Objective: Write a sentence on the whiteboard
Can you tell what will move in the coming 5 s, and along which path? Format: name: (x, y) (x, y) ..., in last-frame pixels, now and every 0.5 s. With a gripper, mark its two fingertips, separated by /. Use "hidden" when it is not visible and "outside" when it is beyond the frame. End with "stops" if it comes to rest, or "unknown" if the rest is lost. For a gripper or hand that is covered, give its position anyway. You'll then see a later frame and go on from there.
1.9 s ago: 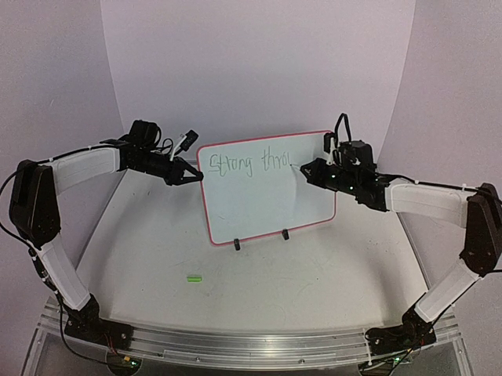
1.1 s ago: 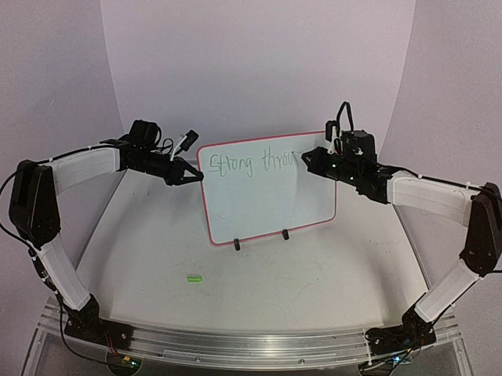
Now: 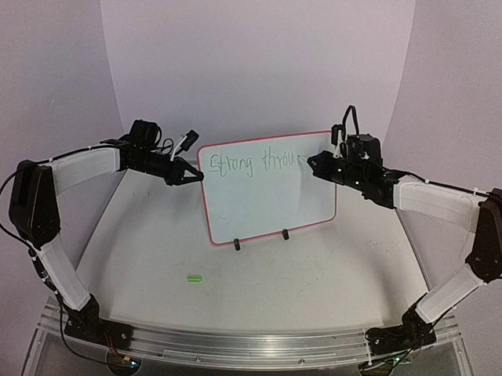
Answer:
white marker with green tip: (307, 161) (307, 158) (304, 159) (304, 164) (306, 159) (306, 158) (305, 168) (305, 175) (318, 155) (317, 150) (313, 149)
right gripper: (307, 162)/(309, 159) (306, 159)/(307, 156) (304, 160)/(305, 157) (304, 165)/(305, 162) (306, 161)/(307, 158) (306, 160)/(307, 157) (305, 169)/(306, 166) (304, 176)/(306, 173) (317, 157)/(319, 154) (317, 151)/(319, 148) (313, 150)/(315, 146)

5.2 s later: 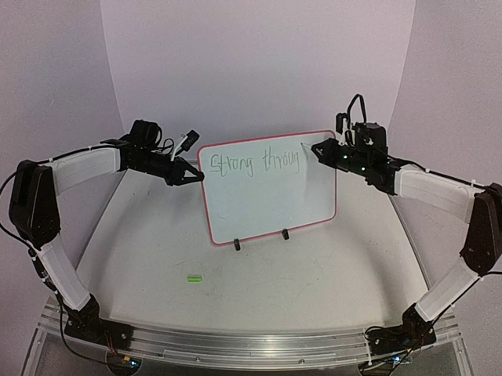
white marker with green tip: (311, 148) (310, 163) (310, 162) (311, 160) (313, 163) (314, 166) (315, 166) (325, 158) stops
right gripper: (311, 149)/(313, 146) (310, 165)/(311, 162) (310, 164)/(312, 161) (311, 162)/(313, 158) (312, 165)/(314, 162) (313, 169)/(315, 165) (315, 167)/(317, 164) (325, 159)/(326, 156) stops

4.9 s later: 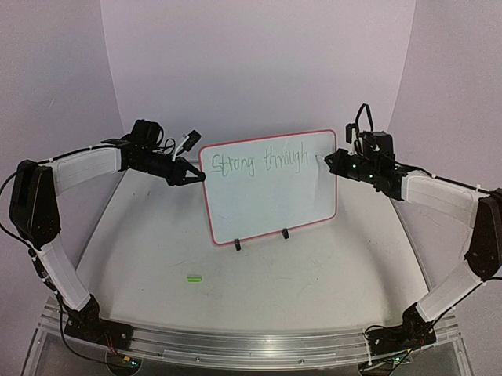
white marker with green tip: (325, 159) (325, 158) (329, 156) (328, 146) (327, 152) (327, 161) (331, 148) (330, 137) (329, 150) (330, 159) (330, 154)
right gripper: (324, 161)/(325, 157) (324, 160)/(326, 156) (328, 157)/(329, 154) (328, 148)/(329, 144) (326, 154)/(327, 151) (326, 163)/(328, 160) (331, 149)/(333, 146) (330, 138)/(331, 135) (329, 151)/(330, 148) (329, 160)/(331, 157) (330, 156)/(331, 152)

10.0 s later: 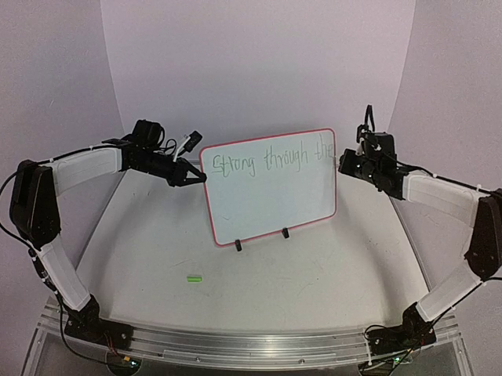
white marker with green tip: (340, 159) (289, 177) (249, 200) (232, 209) (229, 201) (223, 203) (228, 212) (231, 219) (227, 218) (229, 206) (233, 206)
right gripper: (340, 161)/(341, 157) (290, 179)/(291, 176) (251, 201)/(251, 198) (232, 211)/(233, 208) (229, 203)/(230, 200) (223, 204)/(224, 201) (228, 214)/(229, 211) (231, 221)/(231, 218) (227, 219)/(228, 216) (229, 208)/(231, 205) (233, 208)/(234, 205)

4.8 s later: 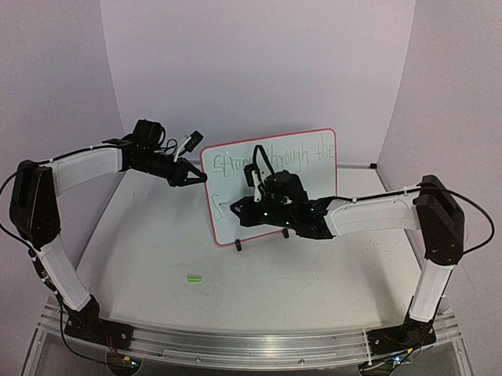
white marker with green tip: (230, 206) (238, 206) (241, 203) (237, 198) (237, 201) (241, 213) (243, 214) (248, 200) (249, 198) (251, 202) (250, 207)
right gripper: (230, 208)/(231, 205) (238, 207)/(239, 204) (240, 204)/(242, 201) (237, 199)/(238, 196) (237, 203)/(239, 200) (241, 215)/(242, 211) (243, 216)/(243, 213) (248, 202)/(249, 199) (249, 200)/(251, 197) (251, 204)/(252, 201) (250, 208)/(251, 205)

